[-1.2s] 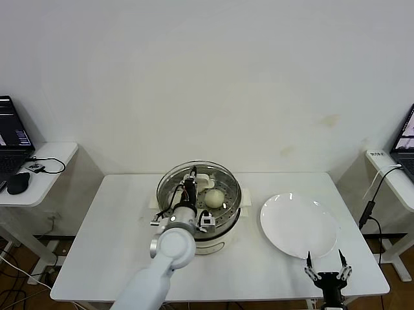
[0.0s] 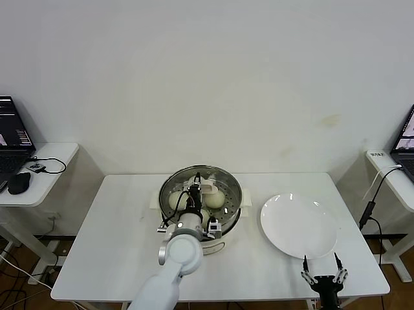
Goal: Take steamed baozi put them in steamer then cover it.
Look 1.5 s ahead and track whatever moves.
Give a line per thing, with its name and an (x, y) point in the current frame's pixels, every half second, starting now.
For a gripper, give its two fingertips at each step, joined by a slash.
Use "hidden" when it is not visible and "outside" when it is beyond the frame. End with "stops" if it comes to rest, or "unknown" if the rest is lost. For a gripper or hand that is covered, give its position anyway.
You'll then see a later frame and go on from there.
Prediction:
robot's left gripper: (200, 173)/(200, 175) (198, 173)/(200, 182) (178, 182)/(187, 202) (130, 206)/(159, 219)
robot's right gripper: (336, 254)/(308, 255) (334, 254)/(306, 256) (336, 255)/(307, 257) (328, 258)/(300, 263)

